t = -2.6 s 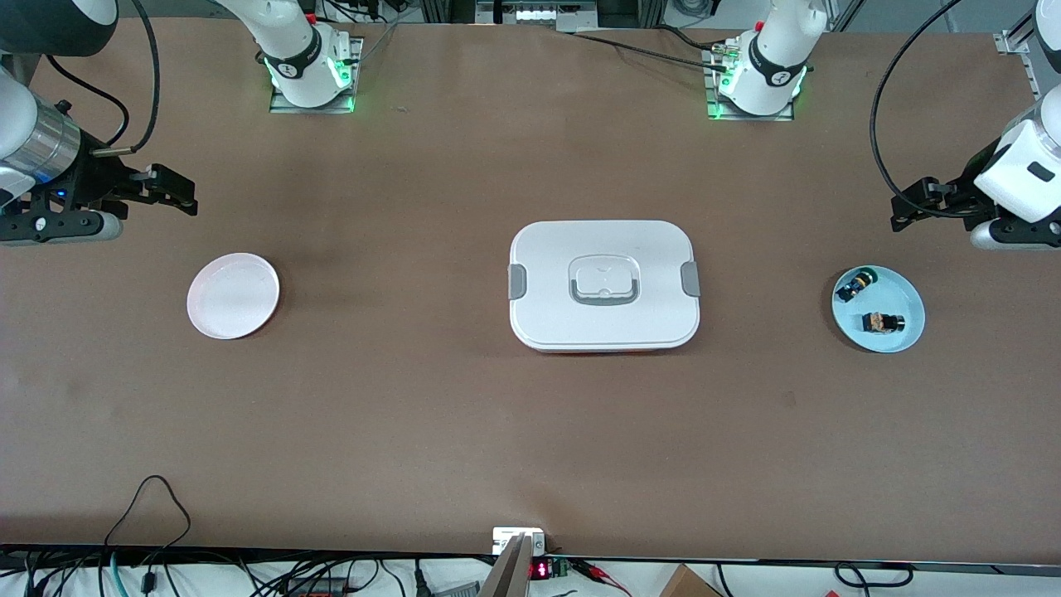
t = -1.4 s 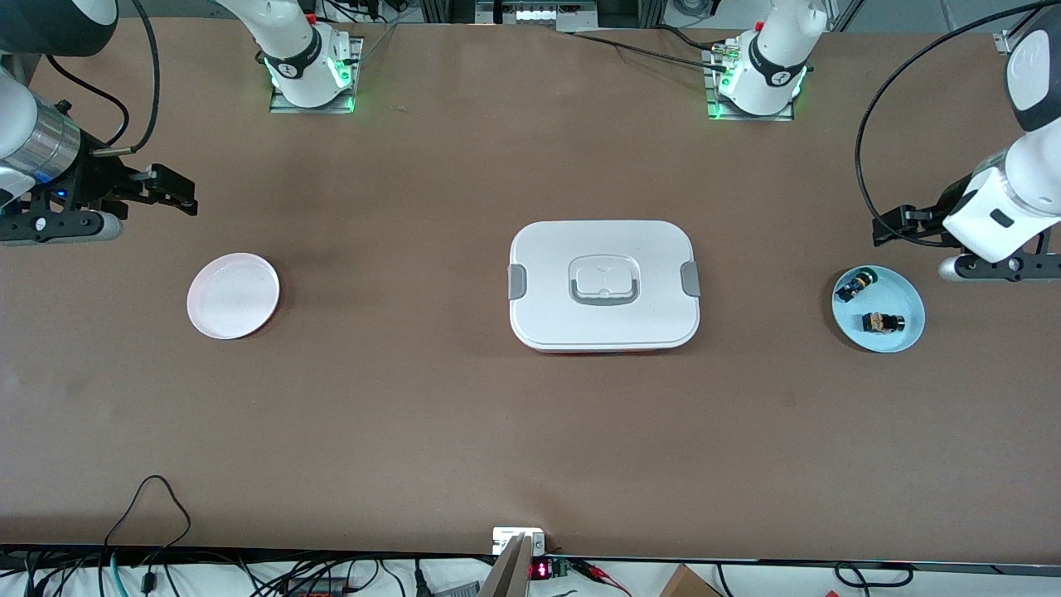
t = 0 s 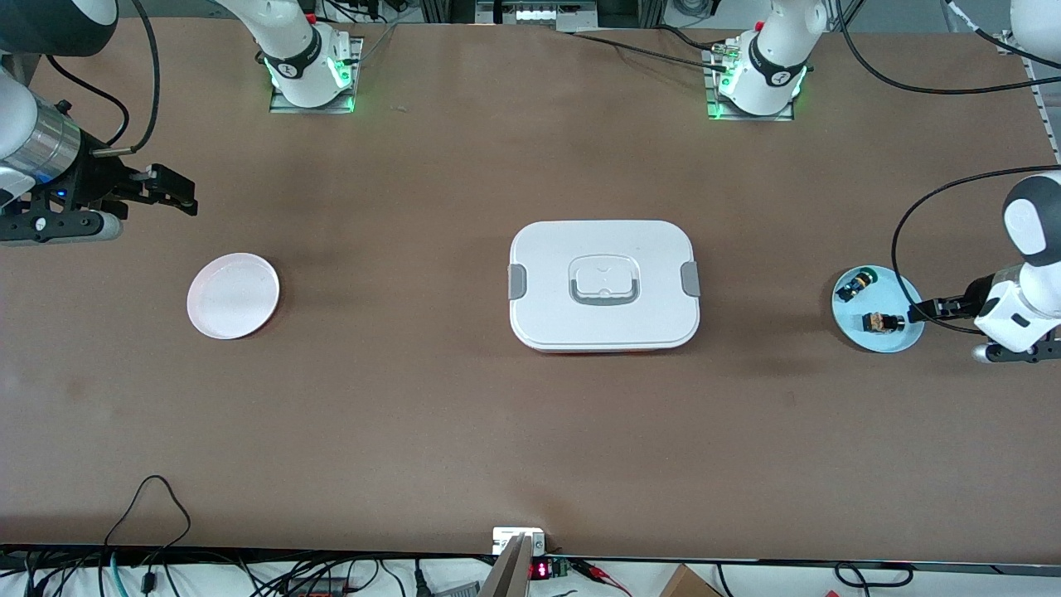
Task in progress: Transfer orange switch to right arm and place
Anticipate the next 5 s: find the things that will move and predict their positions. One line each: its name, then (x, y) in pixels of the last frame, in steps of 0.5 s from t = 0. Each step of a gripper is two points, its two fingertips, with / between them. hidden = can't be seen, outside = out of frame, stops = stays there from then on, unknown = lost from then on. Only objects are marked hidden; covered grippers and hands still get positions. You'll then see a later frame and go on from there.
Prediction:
orange and black switch: (884, 322) (884, 322) (884, 322) (884, 322) (884, 322) (886, 322) (888, 321) (815, 305) (741, 289) (663, 279) (579, 272)
robot's left gripper: (910, 319)/(960, 315) (885, 330)/(933, 328) (870, 325)/(916, 325) (869, 327)/(914, 326) (866, 326)/(909, 325) (865, 323)/(898, 323) (877, 327)/(913, 331) (844, 312)/(881, 325) (738, 279)/(765, 299) (665, 260)/(674, 297) (578, 252)/(581, 299)
robot's right gripper: (128, 213)/(191, 210) (128, 213)/(191, 210) (128, 213)/(191, 210) (128, 213)/(191, 210) (128, 213)/(191, 210) (128, 213)/(191, 210) (128, 213)/(191, 209) (127, 213)/(190, 210) (127, 214)/(190, 211) (131, 220)/(194, 216) (171, 232)/(229, 220)

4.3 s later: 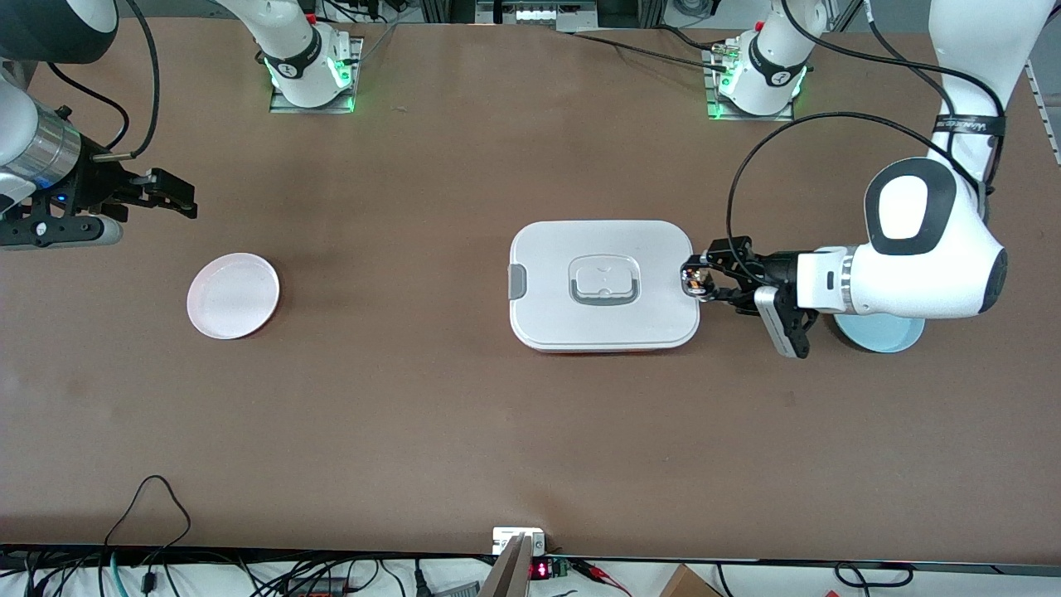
orange and black switch: (700, 280) (615, 276) (536, 257) (500, 243) stops
robot's left gripper: (688, 263)/(704, 292) (609, 256)/(614, 301) (533, 238)/(536, 286) (493, 220)/(497, 267) stops
robot's right gripper: (128, 216)/(191, 212) (142, 230)/(203, 224) (250, 229)/(295, 212) (338, 235)/(352, 224) (410, 247)/(408, 239) (468, 259)/(463, 252) (496, 252)/(497, 245) (510, 245)/(511, 238) stops

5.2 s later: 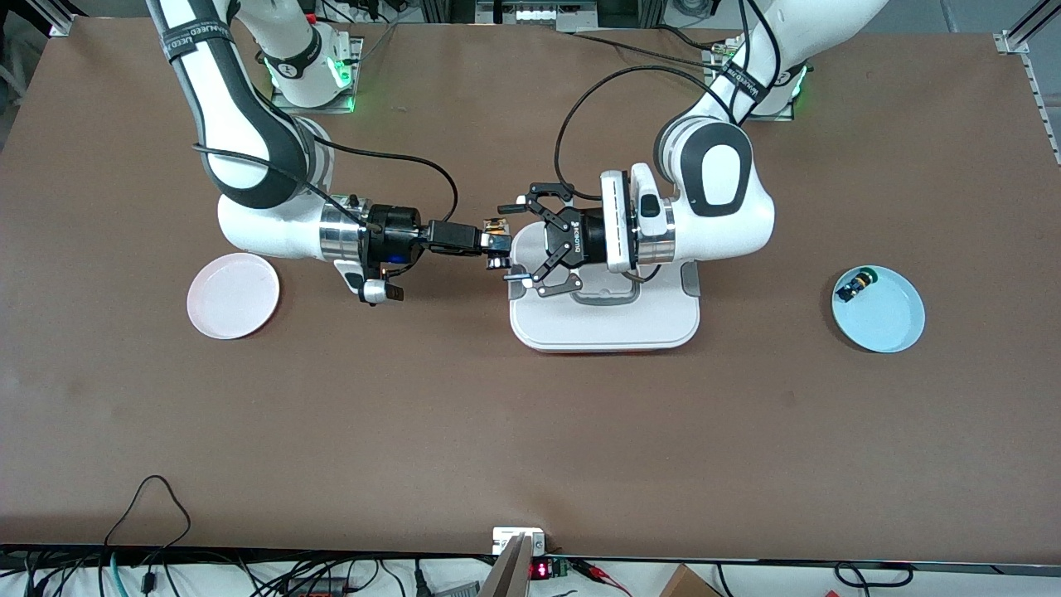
orange and black switch: (496, 242) (475, 252) (424, 250) (314, 257) (187, 251) (165, 257) (198, 265) (236, 275) (248, 281) (251, 287) (254, 293)
robot's left gripper: (498, 214)/(502, 276) (500, 215)/(505, 279) (513, 212)/(515, 277) (598, 209)/(591, 274) (658, 162)/(670, 221) (733, 178)/(772, 220) (787, 209)/(845, 237) (864, 241)/(935, 253) (877, 241)/(945, 246) stops
robot's right gripper: (510, 247)/(510, 243) (489, 257)/(488, 253) (432, 256)/(437, 248) (316, 263)/(328, 253) (182, 255)/(203, 244) (153, 261)/(178, 251) (208, 269)/(230, 264) (236, 281)/(256, 279) (240, 291)/(259, 290) (242, 294)/(262, 293) (219, 293)/(261, 291)

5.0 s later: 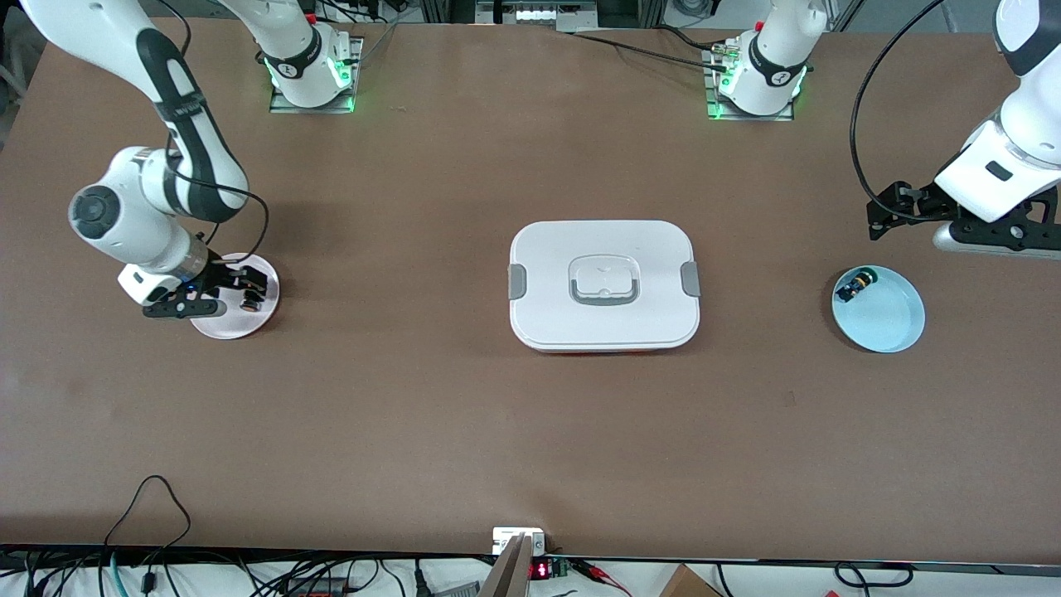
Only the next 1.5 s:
robot's right gripper: (218, 293)/(261, 291) (171, 259)/(219, 257) (101, 203)/(162, 197) (102, 216)/(164, 210)

